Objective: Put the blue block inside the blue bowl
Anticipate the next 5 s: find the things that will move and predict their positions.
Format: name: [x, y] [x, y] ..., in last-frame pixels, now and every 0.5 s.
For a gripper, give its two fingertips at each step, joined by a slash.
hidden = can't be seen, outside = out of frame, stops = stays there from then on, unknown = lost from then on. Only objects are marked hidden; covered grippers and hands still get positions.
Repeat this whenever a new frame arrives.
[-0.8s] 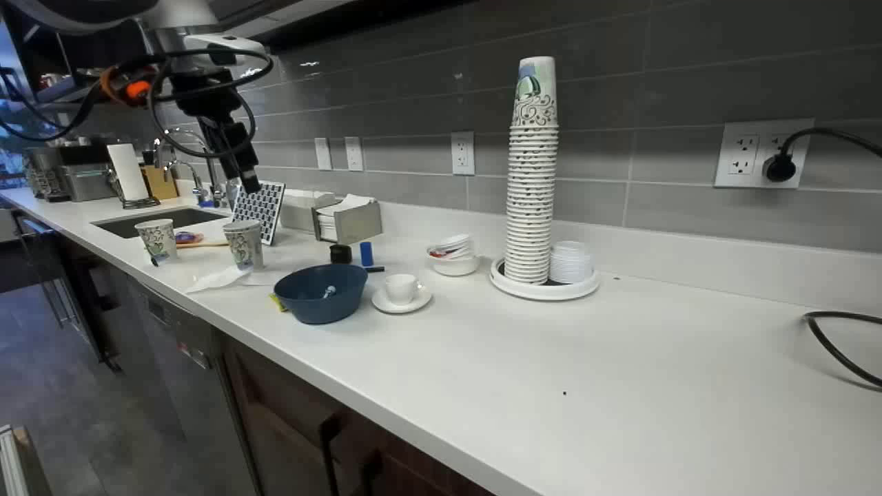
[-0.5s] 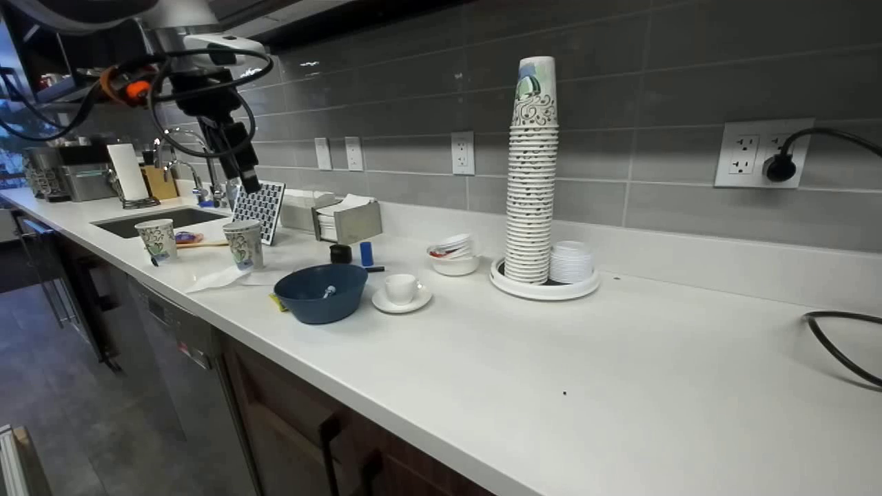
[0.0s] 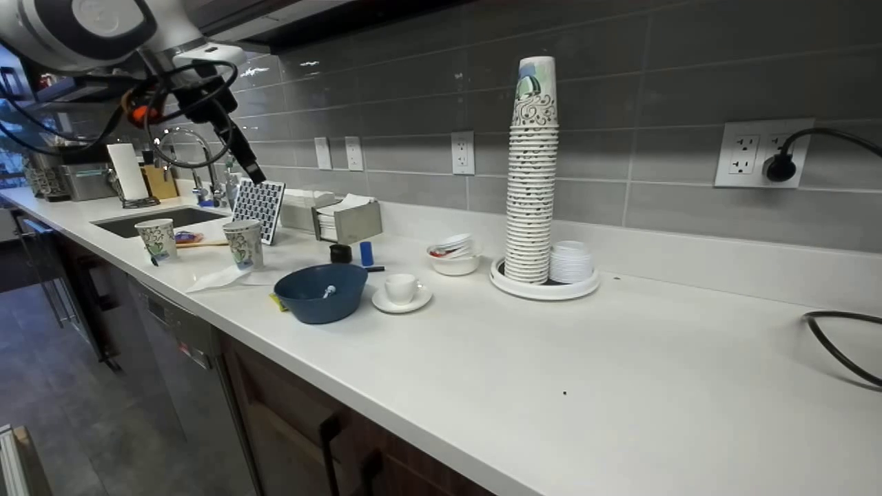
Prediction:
blue block: [367, 254] [367, 254] [367, 254] [367, 254] [367, 254] [367, 254] [367, 254] [366, 254] [363, 247] [357, 233] [340, 239]
gripper: [261, 182]/[251, 169] [313, 175]/[306, 170] [319, 176]/[313, 172] [331, 217]/[320, 212] [352, 230]/[337, 226] [366, 238]/[351, 234] [373, 246]/[359, 241] [376, 252]/[365, 247] [370, 251]/[364, 249] [365, 229]/[360, 226] [350, 236]/[345, 232]

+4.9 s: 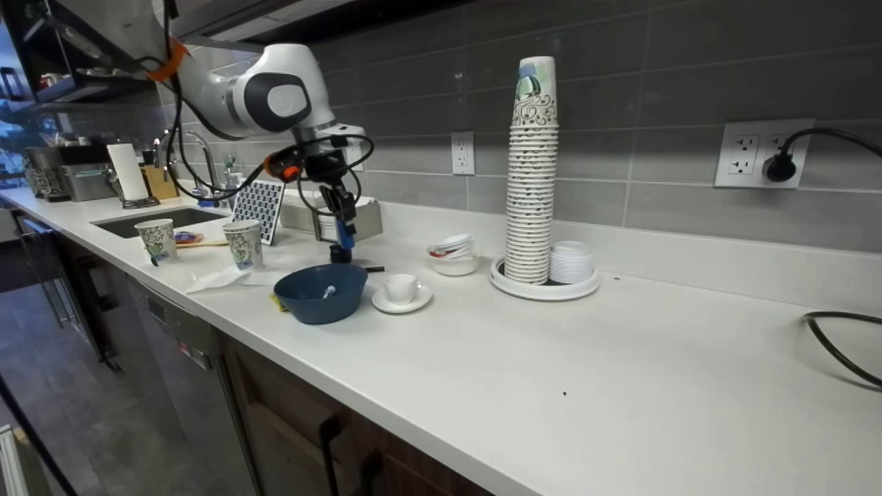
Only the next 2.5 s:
blue block: [345, 234] [311, 269] [294, 281] [300, 284] [309, 286] [314, 287]
gripper: [352, 235]/[347, 231] [319, 266]/[316, 259] [295, 279]/[293, 271] [300, 264]/[299, 258] [319, 278]/[318, 273] [329, 281]/[329, 271]

